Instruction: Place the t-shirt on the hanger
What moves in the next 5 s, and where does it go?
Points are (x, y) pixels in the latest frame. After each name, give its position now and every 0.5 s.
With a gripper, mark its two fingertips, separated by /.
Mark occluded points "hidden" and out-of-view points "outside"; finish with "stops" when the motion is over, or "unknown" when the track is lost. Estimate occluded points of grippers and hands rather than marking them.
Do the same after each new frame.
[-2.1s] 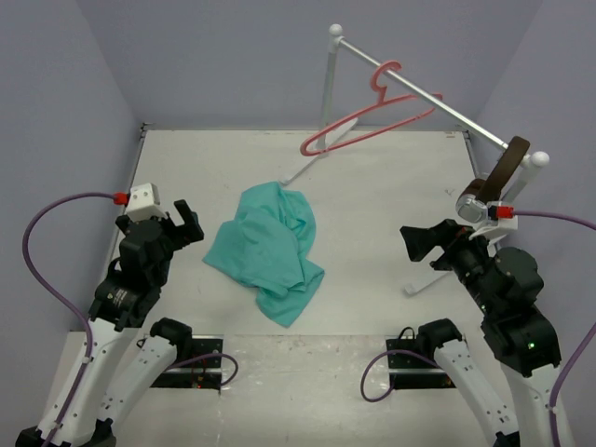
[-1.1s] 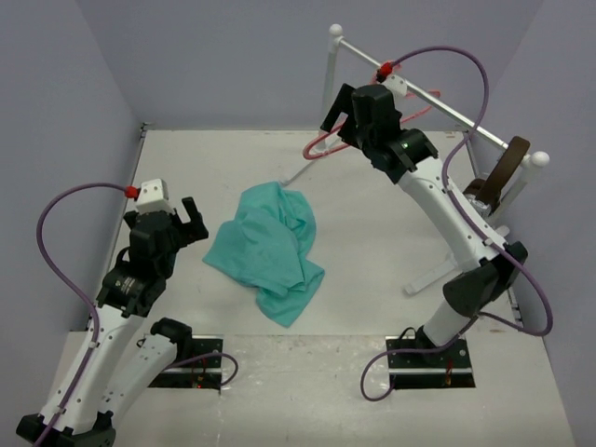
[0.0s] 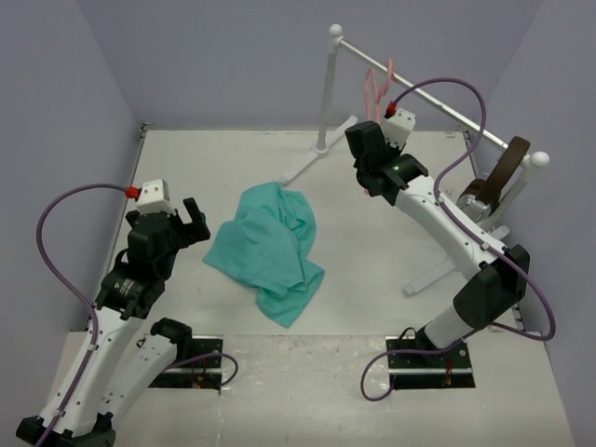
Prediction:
pink plastic hanger: (375, 126) (390, 134) (387, 152) (382, 171) (377, 189) (372, 205) (372, 206) (370, 206) (368, 207) (365, 208) (361, 212)
robot's left gripper: (166, 222)/(202, 215) (166, 223)/(203, 216) (167, 223)/(204, 216) (194, 222)/(228, 219) (238, 241)/(267, 244) (279, 274)/(296, 284) (283, 272)/(295, 281) (292, 273)/(298, 277) (291, 272)/(302, 280) (290, 275)/(299, 282) (287, 268)/(287, 268)
robot's right gripper: (370, 158)/(382, 163) (379, 164)/(380, 165) (383, 162)/(384, 162) (397, 175)/(399, 175) (383, 238)/(384, 238) (388, 244)/(389, 244) (388, 245)/(390, 245) (386, 247)/(387, 247) (383, 247)/(385, 247) stops

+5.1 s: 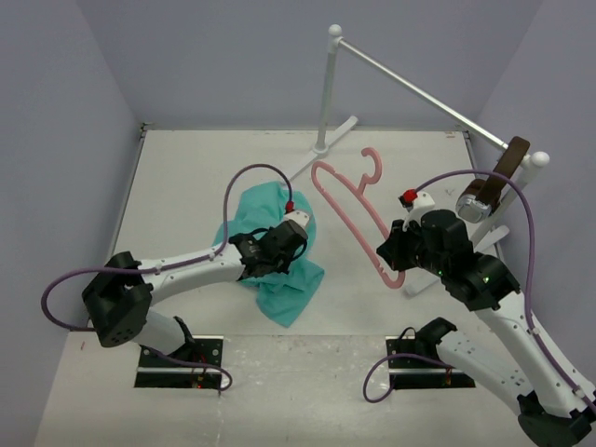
pink plastic hanger: (360, 213) (349, 230) (339, 244) (342, 242) (343, 240) (342, 236) (331, 240) (298, 231) (283, 213) (282, 195) (287, 191)
teal t-shirt: (270, 251) (271, 250) (271, 249) (272, 248) (272, 247) (271, 246) (271, 246) (267, 239) (265, 229) (266, 217) (269, 210)
robot's left gripper: (281, 257)/(281, 257) (258, 204)/(258, 204) (263, 199)/(263, 199) (264, 199)/(264, 199) (265, 197)/(265, 197) (264, 196)/(264, 196) (266, 194)/(266, 194) (271, 182)/(271, 182) (258, 168)/(258, 168) (263, 154)/(264, 154) (215, 123)/(253, 155)
robot's right gripper: (379, 250)/(380, 249) (370, 271)/(371, 270) (370, 277)/(371, 276) (376, 272)/(377, 271) (368, 277)/(369, 276) (374, 265)/(375, 265) (365, 276)/(366, 275) (333, 270)/(334, 269) (311, 242)/(312, 242) (305, 224)/(306, 223) (330, 222)/(331, 221)

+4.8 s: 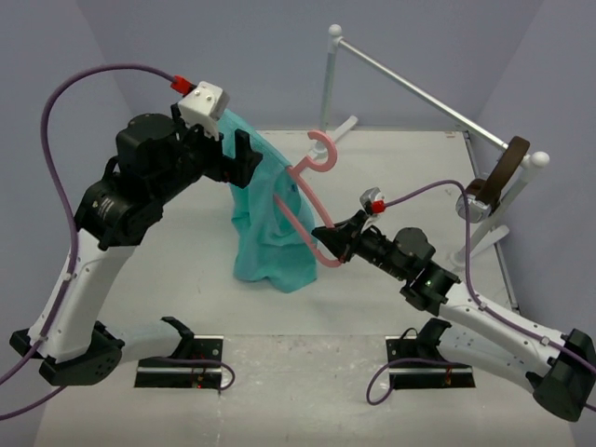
pink plastic hanger: (283, 185) (294, 200) (295, 217) (289, 225) (285, 226) (267, 199) (269, 196) (261, 190) (270, 194) (281, 200) (309, 179)
teal t-shirt: (266, 207) (274, 215) (278, 229) (279, 235) (274, 239) (270, 240) (267, 240) (265, 238) (269, 235) (286, 223) (306, 206)
robot's left gripper: (222, 136)/(261, 155) (240, 130)/(262, 176) (271, 186)/(273, 199) (272, 211)/(272, 213) (268, 226)/(268, 227) (250, 207)/(250, 208) (254, 207)/(254, 208) (246, 202)/(247, 203) (245, 204)/(246, 205) (253, 211)/(254, 212) (281, 188)/(282, 189)
robot's right gripper: (313, 230)/(314, 229) (337, 236)/(338, 235) (339, 249)/(339, 248) (338, 248)/(339, 247) (336, 243)/(341, 227) (343, 224)/(364, 205) (281, 223)/(301, 223) (289, 228)/(297, 229) (327, 211)/(328, 212) (376, 161)/(377, 161) (370, 151)/(371, 151)

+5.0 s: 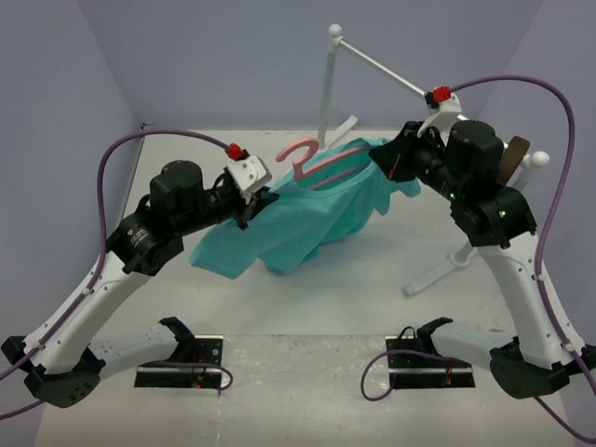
pink plastic hanger: (307, 182) (332, 149) (347, 206) (352, 228) (362, 232) (371, 227) (375, 218) (375, 214) (371, 206) (375, 177) (391, 162)
teal t-shirt: (304, 208) (333, 186) (340, 236) (356, 257) (359, 257) (364, 250) (363, 243) (362, 241) (361, 239) (357, 219) (363, 225)
robot's left gripper: (277, 193)/(278, 194) (299, 156)/(299, 157) (318, 204)/(318, 205) (321, 219)/(321, 221) (287, 183)/(296, 223) (265, 192)/(271, 206) (261, 204)/(262, 205) (244, 182)/(244, 182) (230, 170)/(237, 174) (212, 147)/(248, 166) (204, 202)/(238, 213)
robot's right gripper: (372, 152)/(373, 152) (386, 171)/(410, 161) (382, 218)/(403, 191) (341, 211)/(343, 202) (357, 204)/(357, 202) (369, 202)/(370, 200) (375, 192)/(375, 190) (375, 191)/(375, 190) (374, 182)/(375, 181) (379, 141)/(380, 140) (413, 115)/(414, 116)

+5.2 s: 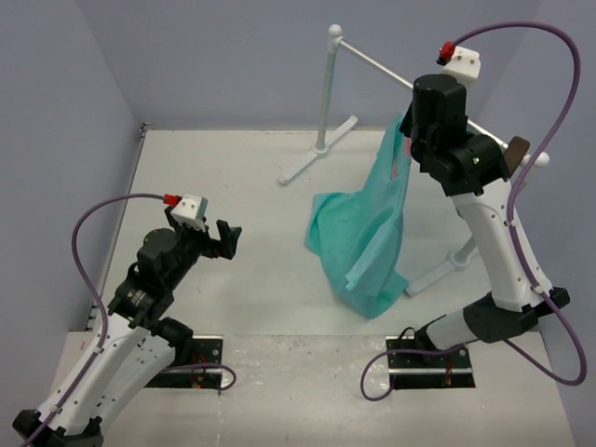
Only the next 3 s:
pink plastic hanger: (397, 158) (402, 141) (403, 144) (410, 143) (415, 142) stops
teal t-shirt: (366, 228) (370, 222) (373, 219) (383, 206) (391, 199) stops
robot's left gripper: (207, 218)/(240, 227) (221, 225)/(251, 240) (224, 226)/(253, 242) (202, 223)/(235, 229) (203, 223)/(235, 229) (160, 215)/(197, 210) (148, 226)/(185, 217)
robot's right gripper: (420, 111)/(422, 112) (429, 108)/(430, 108) (402, 115)/(430, 128) (379, 133)/(411, 145) (382, 125)/(418, 141) (411, 182)/(451, 193) (435, 233)/(473, 238)

